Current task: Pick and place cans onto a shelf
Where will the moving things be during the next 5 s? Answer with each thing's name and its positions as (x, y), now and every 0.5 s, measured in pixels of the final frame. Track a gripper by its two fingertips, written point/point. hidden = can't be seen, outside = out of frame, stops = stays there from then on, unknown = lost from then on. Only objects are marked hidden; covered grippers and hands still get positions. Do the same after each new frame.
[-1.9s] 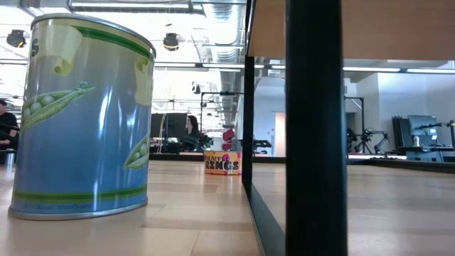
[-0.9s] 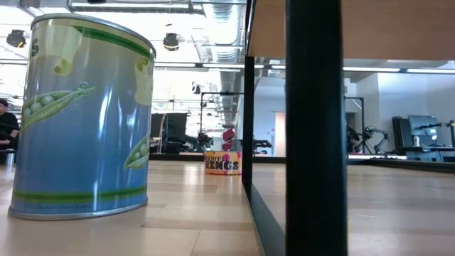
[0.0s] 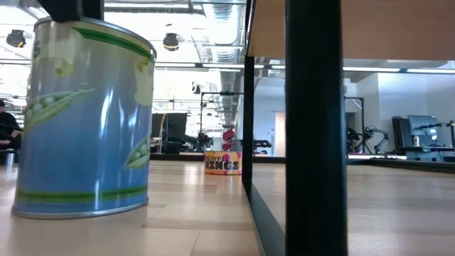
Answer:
blue can of peas: (86, 118) (91, 119) (70, 119) (81, 120) (91, 122) hidden hidden hidden hidden hidden hidden
left gripper: (71, 20)/(98, 41) (86, 41)/(96, 57) (73, 37)/(82, 54) (86, 46)/(94, 61) (98, 55)/(107, 68) outside outside outside outside outside outside

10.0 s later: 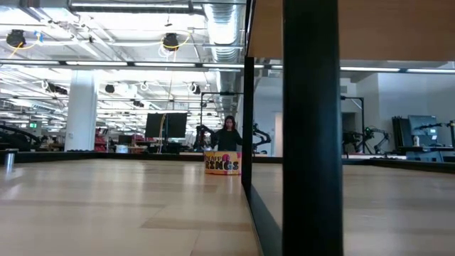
short pineapple rings can: (223, 163) (223, 163) (223, 163) (223, 163) (223, 163) (223, 163) (223, 163) (225, 163) (244, 145) (298, 64) hidden
left gripper: outside outside outside (182, 9)/(151, 37) (189, 63)/(143, 81) (184, 81)/(134, 94) (182, 79)/(127, 95) (180, 82)/(124, 97) (178, 85)/(121, 99) stops
right gripper: outside outside outside outside outside outside (243, 110)/(237, 123) (233, 152)/(227, 154) (250, 139)/(246, 140) (303, 57)/(297, 61) outside

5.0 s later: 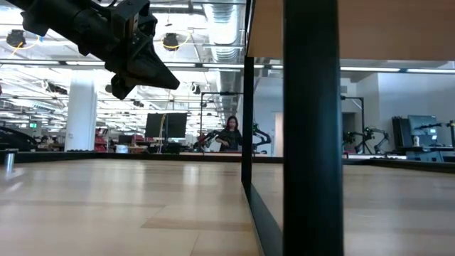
left gripper: (179, 85)/(121, 99) (179, 85)/(122, 99) (178, 85)/(122, 99) (178, 85)/(122, 99) (174, 81)/(121, 96) (170, 73)/(118, 88) (165, 65)/(115, 80) outside outside outside outside

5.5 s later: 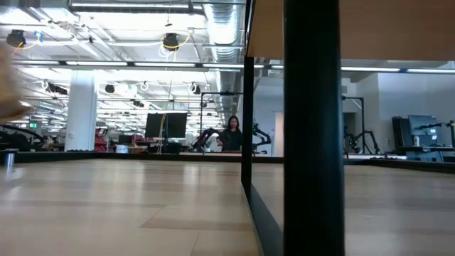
tall orange can: (1, 84) (186, 16) hidden hidden hidden hidden hidden hidden hidden hidden hidden
left gripper: outside outside outside outside outside outside outside outside outside (180, 34)/(139, 65) (126, 51)/(87, 80)

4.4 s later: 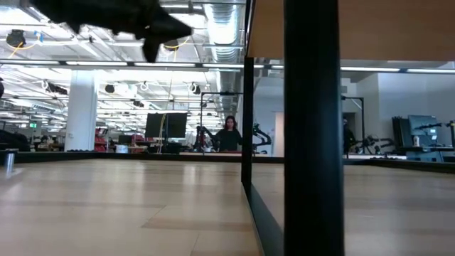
left gripper: (192, 31)/(151, 62) (131, 44)/(93, 75) (123, 76)/(80, 96) (127, 66)/(89, 91) (128, 68)/(85, 92) stops
right gripper: outside (328, 64)/(364, 90) (347, 65)/(378, 93) (346, 77)/(383, 104) stops

